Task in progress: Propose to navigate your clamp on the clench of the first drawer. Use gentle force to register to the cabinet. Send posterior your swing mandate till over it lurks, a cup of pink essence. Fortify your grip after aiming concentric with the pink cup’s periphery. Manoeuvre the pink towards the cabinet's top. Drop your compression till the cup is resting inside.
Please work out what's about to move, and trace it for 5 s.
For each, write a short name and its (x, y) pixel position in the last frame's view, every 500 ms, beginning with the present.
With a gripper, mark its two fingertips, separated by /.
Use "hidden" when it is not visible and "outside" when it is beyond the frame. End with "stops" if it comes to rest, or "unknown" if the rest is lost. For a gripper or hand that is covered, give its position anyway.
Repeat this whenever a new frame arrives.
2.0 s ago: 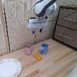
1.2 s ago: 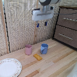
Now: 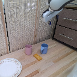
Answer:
gripper: (56, 19)/(50, 23) (59, 17)/(53, 22) (62, 16)/(57, 22) (65, 14)/(60, 21) (68, 12)/(63, 20) (69, 12)/(67, 20) (70, 15)/(67, 22) (72, 16)/(69, 23) (73, 17)/(70, 24) (72, 19)/(69, 25) (71, 19)/(71, 20)

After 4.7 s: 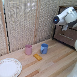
brown fabric drawer with metal handle: (70, 19) (69, 19) (68, 20) (66, 21) (65, 21) stops
gripper: (72, 19)/(70, 23) (70, 19)/(70, 20) (67, 21)/(67, 22) (65, 22)/(65, 23) (64, 22)/(63, 24) (61, 19)/(59, 26) (59, 19)/(56, 27) (58, 22)/(54, 29) (57, 24)/(52, 30) (55, 25)/(49, 30) (52, 28)/(46, 33)

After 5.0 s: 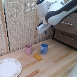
pink cup: (29, 50) (29, 50) (29, 50) (29, 50) (29, 50) (28, 49) (28, 49) (28, 48) (28, 48) (27, 46) (26, 39)
gripper: (52, 28)/(46, 33) (47, 31)/(42, 35) (42, 33)/(37, 37) (38, 38)/(32, 41) (35, 42)/(28, 45) (32, 45)/(26, 47) (34, 46)/(28, 49) (33, 47)/(29, 48) (31, 48)/(31, 48) (31, 45)/(31, 46) (30, 39)/(29, 39)

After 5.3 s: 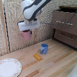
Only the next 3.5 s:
pink cup: (27, 35) (31, 26) (37, 16) (43, 7) (50, 1) (56, 1) (63, 0) (66, 5)
gripper: (31, 34)/(30, 34) (35, 25)/(35, 26) (41, 16)/(41, 16) (48, 5)/(48, 5) outside outside outside (72, 5)/(72, 5)

